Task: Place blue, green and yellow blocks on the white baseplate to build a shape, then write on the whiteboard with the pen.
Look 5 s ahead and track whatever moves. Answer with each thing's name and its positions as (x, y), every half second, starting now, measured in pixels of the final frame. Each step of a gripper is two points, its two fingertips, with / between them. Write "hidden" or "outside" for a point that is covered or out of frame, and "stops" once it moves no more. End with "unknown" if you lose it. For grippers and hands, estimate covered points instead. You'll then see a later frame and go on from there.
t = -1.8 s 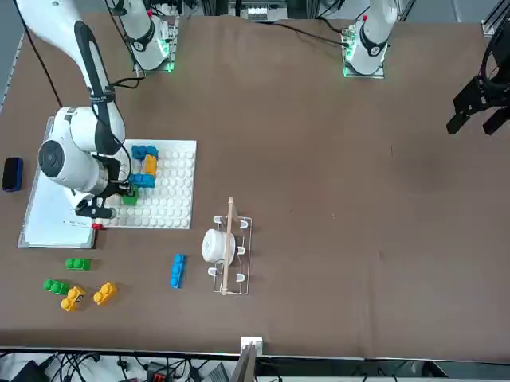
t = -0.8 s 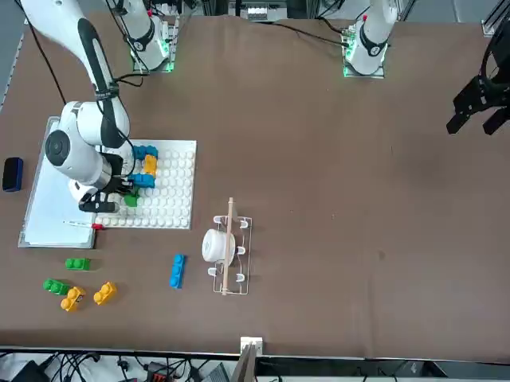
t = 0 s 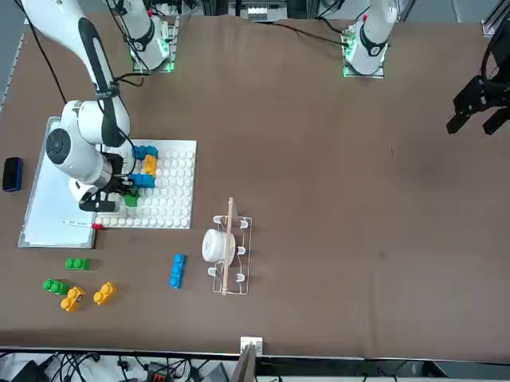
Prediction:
left gripper: (126, 192)/(136, 192) (125, 192)/(138, 192) (124, 192)/(140, 192) (118, 192)/(136, 193) (119, 204)/(137, 205) (123, 220)/(142, 221) (134, 240)/(152, 241) (148, 253)/(167, 254) (162, 262)/(180, 264) (169, 266)/(187, 268) (170, 268)/(188, 269)

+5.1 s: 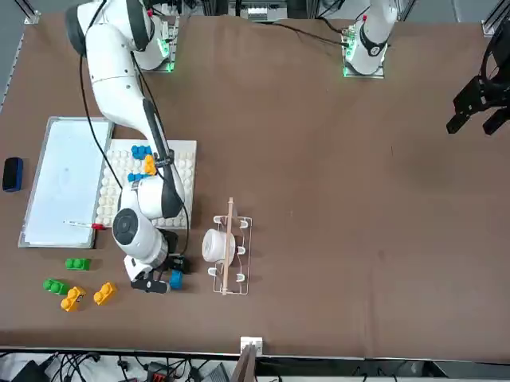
long blue block: (177, 271) (177, 271) (174, 274) (161, 272) (145, 255) (130, 222) (128, 208) (130, 208) (133, 208) stops
left gripper: (171, 268)/(188, 269) (171, 269)/(185, 270) (168, 271)/(181, 273) (155, 269)/(166, 276) (140, 252)/(148, 262) (126, 219)/(131, 232) (126, 203)/(126, 217) (128, 202)/(128, 216) (131, 202)/(131, 216) stops

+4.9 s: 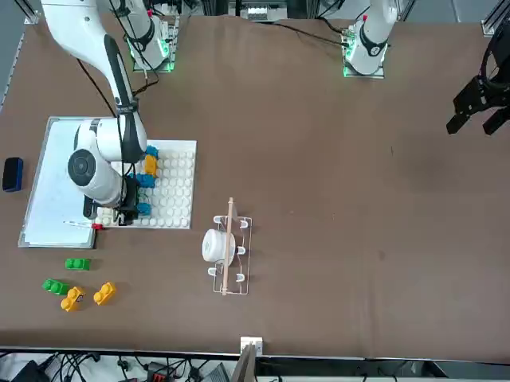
left gripper: (134, 203)/(134, 216) (135, 204)/(135, 216) (135, 204)/(135, 217) (135, 205)/(135, 217) (135, 203)/(135, 218) (133, 201)/(132, 222) (124, 202)/(124, 223) (113, 203)/(116, 222) (103, 205)/(107, 224) (90, 214)/(95, 232) (80, 220)/(83, 238)

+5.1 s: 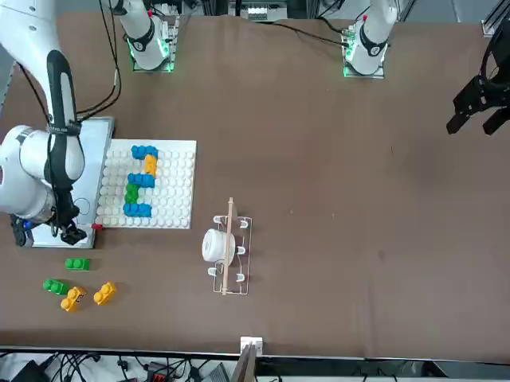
white pen with red cap: (83, 224) (83, 224) (83, 224) (83, 224) (83, 224) (83, 224) (79, 218) (71, 206) (63, 194) (58, 185) (55, 177)
left gripper: (78, 220)/(81, 239) (77, 219)/(79, 237) (80, 219)/(81, 237) (84, 218)/(83, 237) (85, 219)/(84, 234) (86, 220)/(86, 232) (82, 215)/(82, 225) (73, 201)/(74, 212) (64, 188)/(65, 200) (60, 178)/(60, 190) (60, 170)/(57, 182)

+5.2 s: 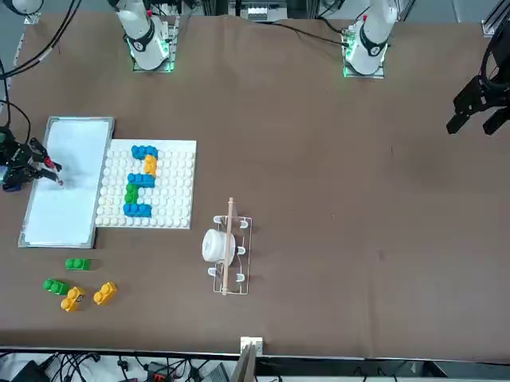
white pen with red cap: (54, 173) (54, 169) (55, 166) (56, 164) (58, 165) (62, 166) (65, 167) (69, 170) (72, 173) (68, 174) (64, 176)
left gripper: (60, 166)/(56, 177) (60, 163)/(56, 174) (60, 161)/(57, 171) (61, 159)/(58, 169) (63, 160)/(60, 170) (66, 161)/(63, 171) (70, 162)/(67, 173) (74, 165)/(71, 175) (76, 166)/(73, 177) (73, 168)/(70, 179) (69, 170)/(66, 180)

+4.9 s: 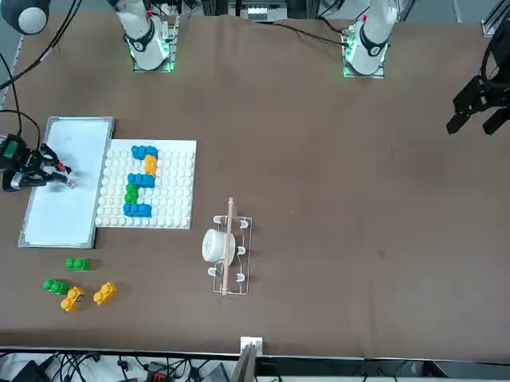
white pen with red cap: (65, 176) (61, 177) (63, 180) (69, 182) (71, 185) (65, 185) (57, 198) (57, 218) (65, 237) (73, 240) (79, 239)
left gripper: (70, 169)/(67, 180) (65, 171)/(62, 181) (68, 174)/(65, 185) (73, 177)/(70, 188) (76, 178)/(73, 189) (71, 178)/(67, 189) (61, 191)/(58, 203) (61, 211)/(58, 222) (69, 229)/(64, 240) (76, 232)/(72, 243) (80, 229)/(77, 241)

